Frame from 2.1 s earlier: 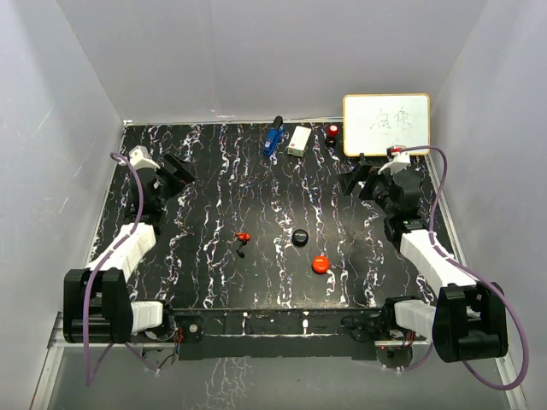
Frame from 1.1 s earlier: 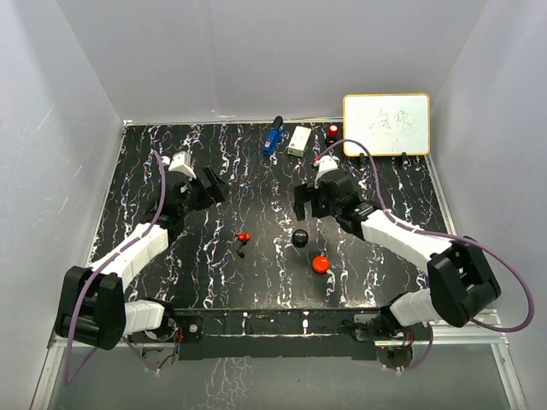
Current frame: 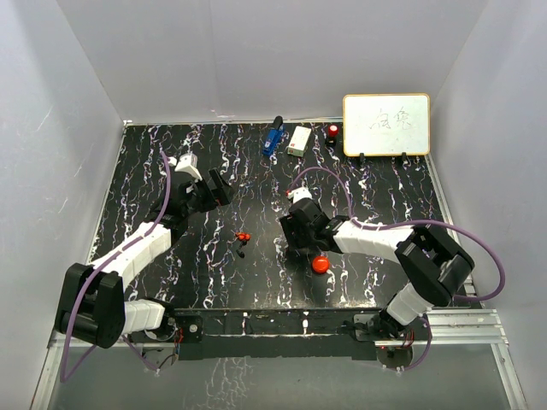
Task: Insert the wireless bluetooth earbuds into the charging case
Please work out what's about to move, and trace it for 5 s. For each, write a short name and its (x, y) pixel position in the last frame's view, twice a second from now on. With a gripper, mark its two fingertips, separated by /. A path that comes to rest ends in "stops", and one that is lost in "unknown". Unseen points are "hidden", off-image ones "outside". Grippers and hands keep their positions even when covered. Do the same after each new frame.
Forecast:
robot's left gripper: (213, 196)/(236, 190) (214, 197)/(236, 191) (234, 194)/(250, 190) (249, 202)/(261, 200) (258, 207)/(267, 206) (262, 207)/(266, 207) stops
robot's right gripper: (291, 240)/(309, 233) (292, 241)/(303, 236) (281, 220)/(292, 213) (264, 216)/(273, 208) (261, 216)/(269, 207) (261, 215)/(269, 207) (261, 214)/(269, 206) (261, 215)/(269, 206) (260, 215)/(268, 206) (260, 215)/(268, 207) (265, 205)/(286, 189)

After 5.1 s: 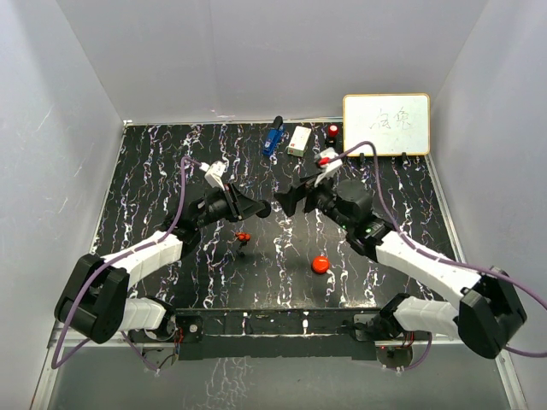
robot's left gripper: (262, 206)/(264, 206) (264, 203)/(266, 203) (270, 205)/(272, 205) (272, 204)/(273, 204) (273, 206)/(275, 206) (273, 206)/(275, 206) (272, 207)/(274, 206) (272, 207)/(274, 207) (271, 208)/(273, 207) (270, 205)/(272, 205) (271, 203)/(273, 202)
robot's right gripper: (274, 194)/(297, 180) (275, 206)/(298, 193) (271, 218)/(290, 201) (264, 222)/(282, 205) (263, 217)/(278, 204) (265, 215)/(273, 206) (265, 215)/(274, 207) (265, 215)/(274, 207) (263, 216)/(282, 200) (279, 203)/(304, 190) (275, 214)/(298, 198)

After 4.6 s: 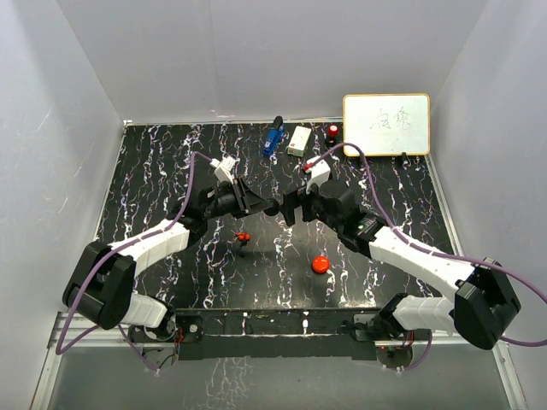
robot's right gripper: (280, 207)/(305, 194) (273, 220)/(294, 203) (267, 218)/(286, 201) (268, 214)/(277, 206) stops

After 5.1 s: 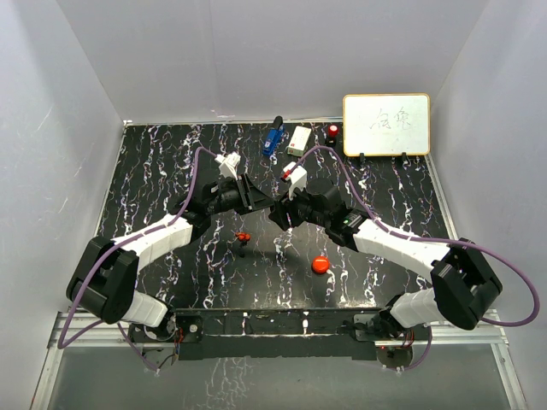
black charging case: (277, 205) (277, 205) (277, 206) (277, 206) (276, 206) (276, 206) (275, 206) (275, 206) (274, 204) (242, 188) (228, 192)
robot's left gripper: (273, 203)/(276, 202) (274, 203)/(277, 202) (274, 205)/(276, 204) (274, 204)/(276, 204) (275, 204)/(276, 203) (273, 204)/(275, 204) (271, 203)/(273, 203) (271, 203)/(273, 202) (271, 201)/(273, 201) (233, 182)/(235, 180) (223, 188)/(224, 186)
robot's right gripper: (270, 214)/(279, 206) (270, 214)/(279, 206) (270, 214)/(279, 206) (269, 214)/(278, 205) (269, 214)/(279, 205) (270, 209)/(291, 192) (285, 201)/(311, 191) (281, 205)/(306, 195) (278, 208)/(303, 198) (277, 212)/(299, 203) (250, 255)/(265, 241)

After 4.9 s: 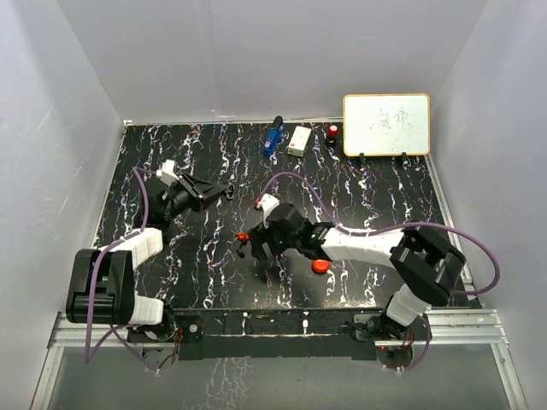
black charging case: (229, 192) (222, 191) (217, 191) (216, 192) (216, 194) (216, 196) (226, 197) (238, 200) (244, 201) stops
black earbud: (240, 252) hidden hidden hidden hidden (242, 244) (257, 217) (267, 194) (270, 198) (278, 227) (276, 225)
robot's left gripper: (225, 189)/(225, 187) (216, 190)/(216, 188) (210, 189)/(210, 186) (209, 190)/(209, 188) (210, 192)/(210, 190) (211, 194)/(211, 192) (226, 196)/(226, 195) (235, 196)/(235, 195) (240, 198)/(241, 197) stops
robot's right gripper: (253, 252)/(269, 239) (244, 259)/(254, 249) (238, 259)/(244, 252) (239, 257)/(242, 254) (240, 255)/(242, 254) (242, 242)/(244, 241) (257, 206)/(259, 206) (266, 191)/(267, 191) (271, 200)/(273, 200) (279, 224)/(280, 224) (277, 220)/(280, 221)

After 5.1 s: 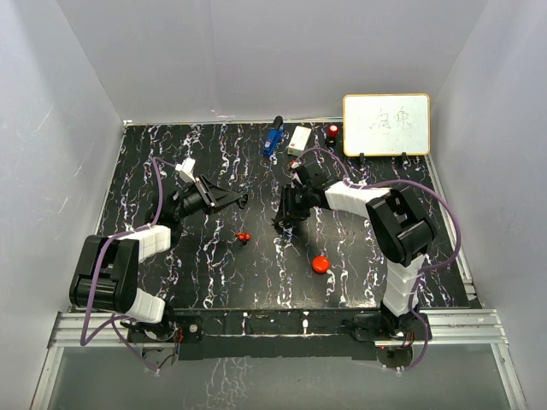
black earbud: (275, 224) (271, 225) (271, 225) hidden (265, 225) (265, 225) hidden (264, 221) hidden hidden hidden
robot's right gripper: (275, 220)/(281, 221) (274, 217)/(282, 218) (270, 231)/(280, 229) (276, 229)/(286, 225) (275, 225)/(285, 221) (270, 219)/(281, 216) (276, 216)/(286, 213) (266, 219)/(276, 216) (263, 226)/(273, 223) (262, 225)/(271, 221) (266, 222)/(275, 218)

